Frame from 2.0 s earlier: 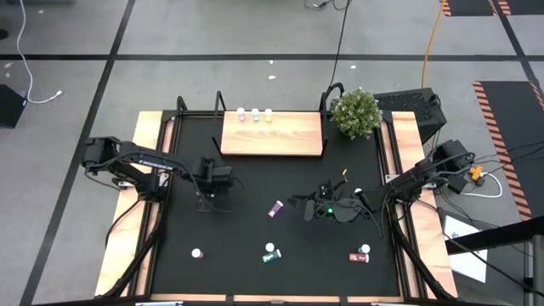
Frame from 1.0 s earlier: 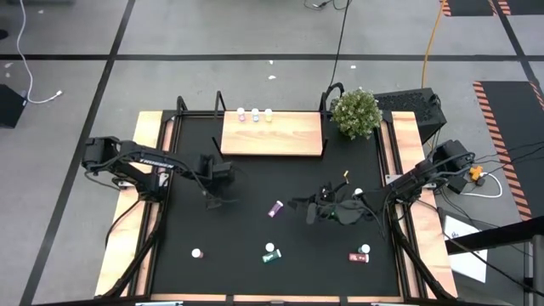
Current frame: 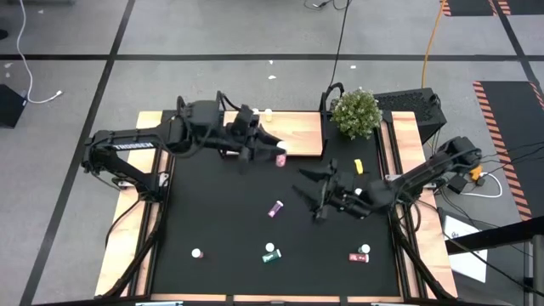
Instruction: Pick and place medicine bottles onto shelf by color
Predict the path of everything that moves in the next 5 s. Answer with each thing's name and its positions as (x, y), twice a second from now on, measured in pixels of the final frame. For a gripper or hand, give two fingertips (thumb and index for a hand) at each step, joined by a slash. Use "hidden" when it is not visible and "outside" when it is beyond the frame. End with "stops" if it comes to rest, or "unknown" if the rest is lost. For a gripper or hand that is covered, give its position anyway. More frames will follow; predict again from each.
red bottle with white cap: (281, 155) (288, 154) (294, 153) (296, 159) (296, 184) (294, 190) (294, 190) (294, 190) (294, 188) (292, 169) (289, 142)
left gripper: (285, 150)/(282, 154) (290, 149)/(288, 153) (296, 149)/(294, 153) (292, 146)/(289, 160) (289, 171)/(283, 190) (293, 177)/(285, 194) (295, 178)/(288, 193) (296, 179)/(289, 190) (294, 178)/(288, 189) (291, 161)/(287, 169) (287, 127)/(284, 135)
right gripper: (298, 170)/(292, 187) (295, 162)/(290, 176) (292, 155)/(287, 165) (294, 161)/(291, 168) (298, 184)/(294, 192) (296, 190)/(292, 199) (296, 190)/(292, 199) (296, 190)/(292, 199) (296, 188)/(292, 197) (302, 179)/(297, 189) (312, 164)/(307, 174)

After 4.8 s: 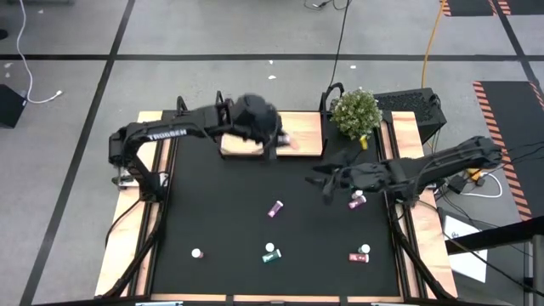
red bottle with white cap: (289, 142) hidden hidden hidden (285, 113) stops
left gripper: (286, 134)/(284, 143) (288, 115)/(285, 123) (289, 100)/(286, 108) (287, 105)/(285, 112) (286, 106)/(283, 114) (285, 106)/(282, 114) (285, 106)/(283, 115) (285, 105)/(282, 117) (284, 103)/(280, 116) (279, 97)/(275, 110) (257, 105)/(251, 118)
right gripper: (312, 167)/(305, 178) (313, 158)/(311, 166) (314, 149)/(316, 154) (315, 139)/(317, 144) (314, 140)/(316, 145) (314, 140)/(316, 145) (314, 140)/(316, 145) (314, 140)/(316, 145) (314, 141)/(316, 146) (312, 146)/(314, 150) (309, 151)/(309, 158)
human hand: outside outside (237, 291)/(265, 276) (237, 281)/(267, 272) (234, 278)/(265, 270) (232, 277)/(263, 269) (232, 278)/(262, 269) (231, 280)/(261, 269) (228, 283)/(256, 270) (216, 295)/(241, 276) outside

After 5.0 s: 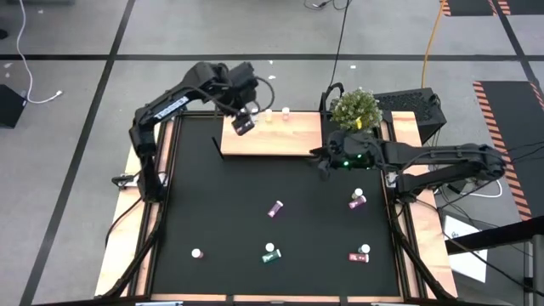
left gripper: (257, 105)/(251, 118) (222, 148)/(218, 164) (205, 190)/(198, 206) (197, 220)/(187, 236) (199, 232)/(190, 249) (220, 227)/(212, 244) (231, 220)/(225, 237) (229, 224)/(224, 241) (228, 226)/(223, 243) stops
right gripper: (309, 151)/(309, 158) (286, 176)/(281, 185) (287, 190)/(282, 198) (294, 203)/(289, 211) (296, 211)/(294, 217) (293, 223)/(295, 229) (285, 237)/(288, 246) (280, 248)/(284, 260) (276, 249)/(280, 261) stops

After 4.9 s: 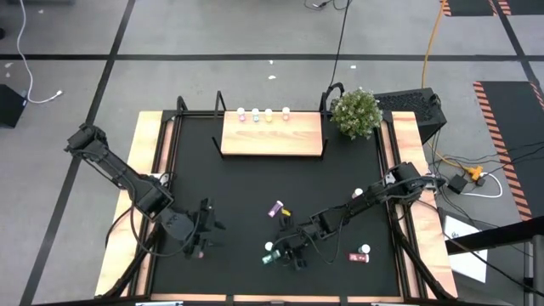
green bottle with white cap: (272, 256) (271, 256) (272, 252) (276, 231) (279, 211) (278, 209) (278, 206) (279, 202) (282, 198) (284, 194) (288, 183)
left gripper: (226, 229)/(221, 246) (227, 226)/(222, 243) (229, 223)/(224, 240) (247, 211)/(242, 229) (266, 200)/(262, 218) (271, 199)/(267, 215) (276, 198)/(273, 213) (279, 197)/(277, 209) (281, 195)/(280, 205) (283, 194)/(283, 201) (288, 183)/(287, 190)
right gripper: (272, 251)/(277, 260) (272, 251)/(276, 259) (274, 247)/(276, 256) (278, 227)/(280, 235) (281, 208)/(283, 216) (281, 205)/(282, 213) (280, 202)/(281, 210) (281, 195)/(282, 204) (285, 182)/(286, 192) (289, 168)/(291, 180) (292, 165)/(292, 178)

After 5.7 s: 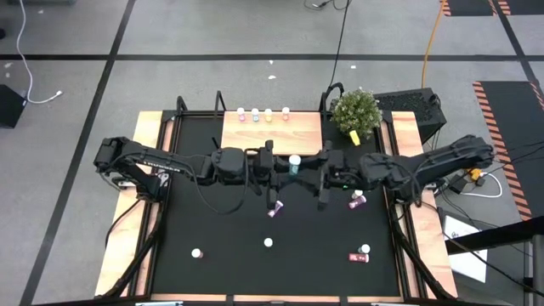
green bottle with white cap: (294, 166) (296, 167) (297, 172) (289, 178) (288, 177) (288, 176) (287, 176) (287, 176) (287, 176) (285, 170) (263, 139)
left gripper: (296, 165)/(295, 172) (293, 163)/(293, 176) (283, 159)/(284, 182) (280, 155)/(280, 176) (282, 159)/(281, 179) (284, 163)/(282, 183) (285, 166)/(283, 184) (286, 167)/(283, 181) (286, 169)/(283, 179) (283, 163)/(280, 172) (264, 133)/(261, 141)
right gripper: (295, 162)/(292, 178) (296, 167)/(293, 176) (298, 169)/(294, 177) (290, 173)/(286, 182) (289, 173)/(286, 182) (289, 172)/(286, 181) (289, 172)/(286, 181) (289, 172)/(286, 181) (289, 172)/(286, 181) (287, 165)/(284, 177) (301, 159)/(297, 174)

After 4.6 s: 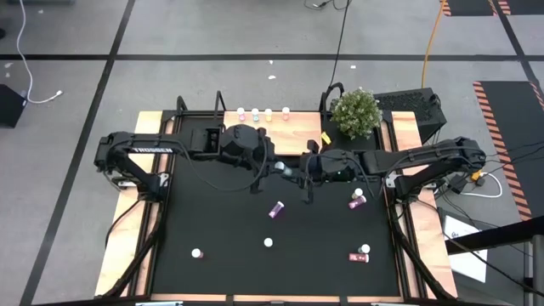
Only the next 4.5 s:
green bottle with white cap: (285, 169) (260, 134) hidden hidden hidden hidden hidden hidden hidden hidden
left gripper: (283, 162)/(280, 171) (262, 129)/(258, 137) (263, 119)/(260, 126) stops
right gripper: (286, 164)/(283, 177) (303, 158)/(299, 174) (320, 158)/(315, 171) (325, 158)/(319, 171) stops

